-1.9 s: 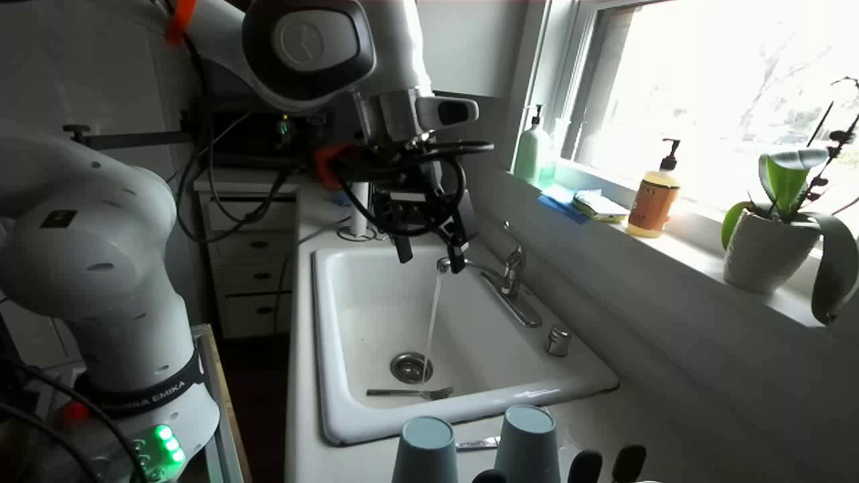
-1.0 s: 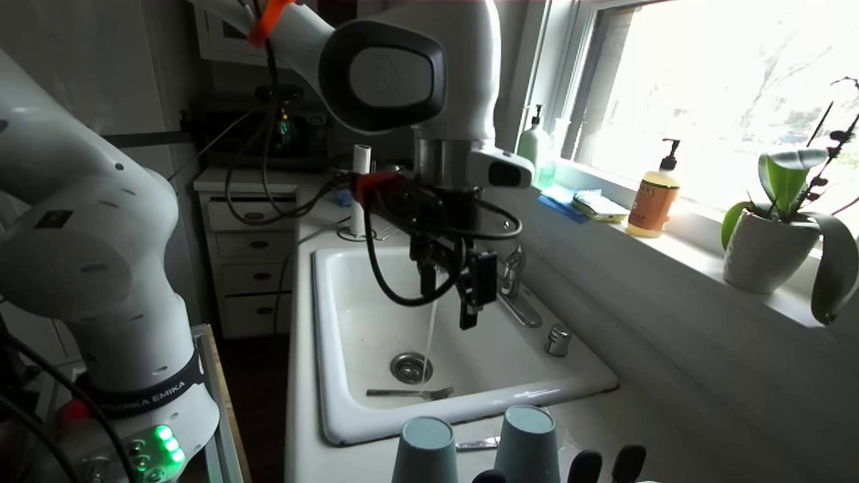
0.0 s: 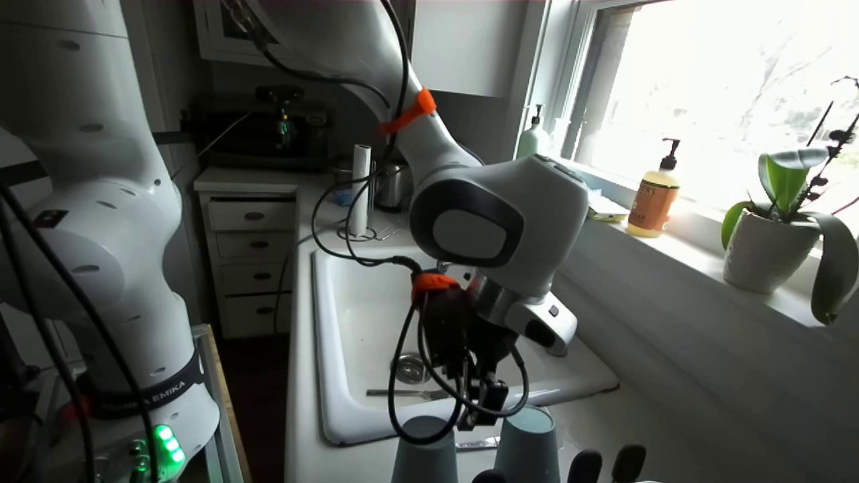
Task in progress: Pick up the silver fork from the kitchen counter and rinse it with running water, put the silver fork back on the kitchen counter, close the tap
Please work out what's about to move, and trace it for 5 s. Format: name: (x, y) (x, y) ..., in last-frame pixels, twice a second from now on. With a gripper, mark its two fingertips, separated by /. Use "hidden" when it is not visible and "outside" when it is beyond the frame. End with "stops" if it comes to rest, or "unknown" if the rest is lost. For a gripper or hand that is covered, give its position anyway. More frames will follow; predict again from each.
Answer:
silver fork: (489, 441) (489, 441) (489, 441) (489, 441) (489, 441) (489, 441) (489, 440) (491, 429) (493, 419) (496, 402) (498, 360)
gripper: (464, 427)/(449, 377) (473, 450)/(456, 398) (464, 454)/(453, 419) (481, 462)/(465, 417) (481, 456)/(473, 435) (481, 465)/(467, 426) (479, 454)/(474, 441) (478, 452)/(475, 445) (488, 440)/(486, 433) (510, 407)/(506, 400) (517, 350)/(514, 345)

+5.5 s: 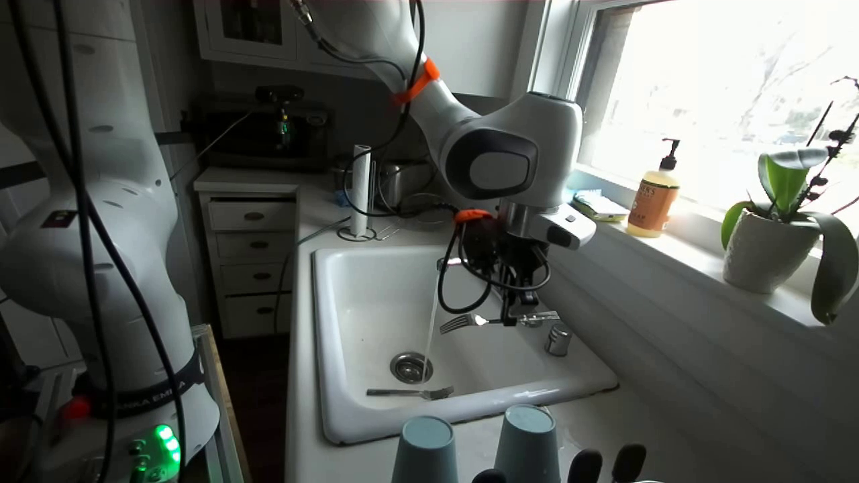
silver fork: (499, 321) (494, 318) (484, 311) (479, 305) (480, 300) (475, 297) (470, 297) (467, 297) stops
gripper: (509, 325)/(507, 320) (507, 325)/(505, 320) (490, 312)/(488, 308) (485, 308)/(485, 304) (488, 305)/(489, 301) (477, 300)/(478, 296) (480, 307)/(481, 303) (477, 308)/(478, 304) (471, 302)/(472, 299) (473, 312)/(474, 308) (477, 306)/(478, 303)

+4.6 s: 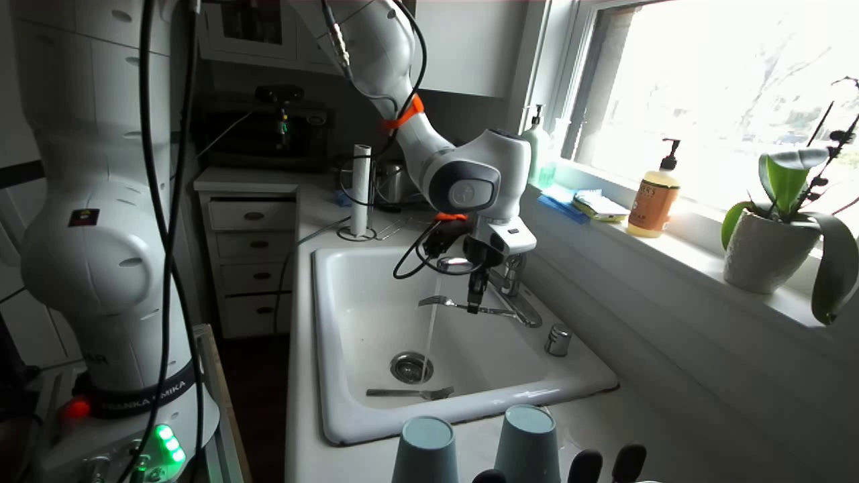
silver fork: (467, 307) (470, 303) (472, 299) (466, 298) (474, 293) (479, 295) (485, 297) (499, 307) (508, 324) (508, 341) (513, 380)
gripper: (473, 311)/(474, 308) (479, 306)/(480, 302) (478, 305)/(479, 301) (473, 303)/(474, 299) (479, 297)/(480, 294) (485, 297)/(486, 293) (486, 298)/(486, 294) (509, 307)/(509, 303) (517, 333)/(515, 328) (518, 339)/(515, 334) (525, 383)/(521, 378)

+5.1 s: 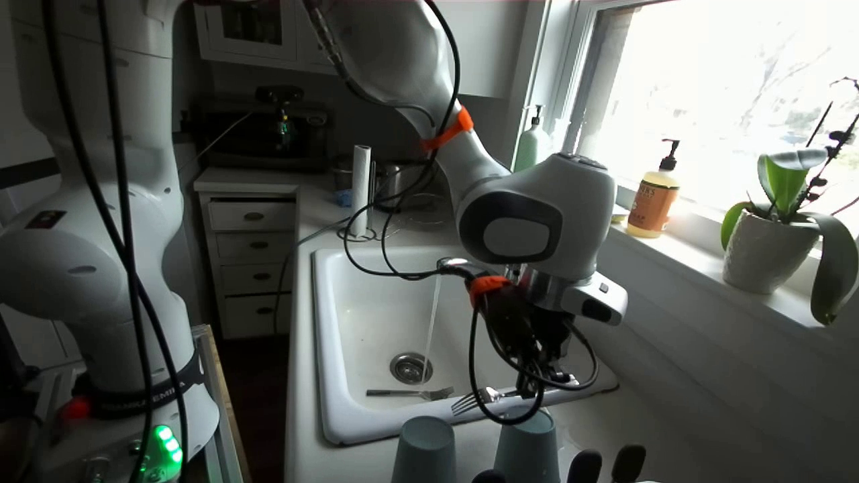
silver fork: (515, 393) (515, 419) stops
gripper: (527, 395)/(523, 389) (529, 422)/(525, 415) (532, 428)/(525, 418) (550, 425)/(527, 393) (558, 366)/(522, 334) (539, 278)/(507, 257) (537, 226)/(507, 213) (524, 226)/(510, 219) (510, 221)/(508, 220) (511, 222)/(509, 221) (507, 237)/(505, 236)

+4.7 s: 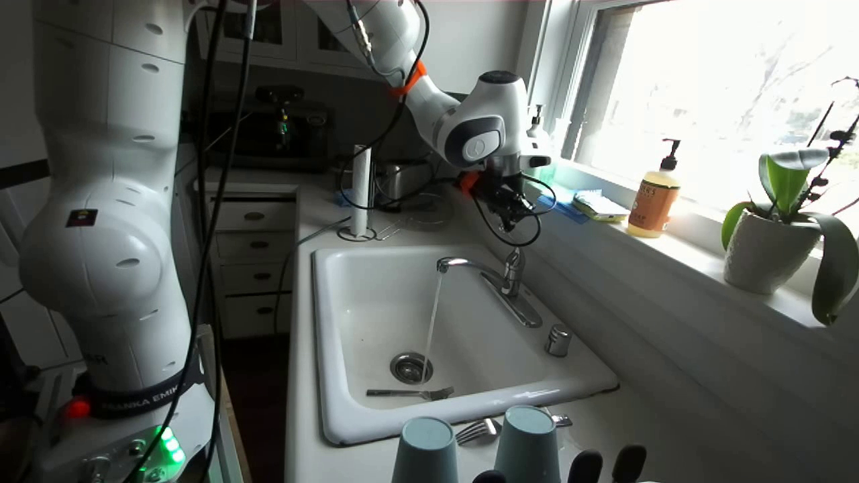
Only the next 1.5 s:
gripper: (510, 228)/(508, 228) (506, 240)/(504, 239) (511, 245)/(499, 238) (511, 269)/(484, 247)

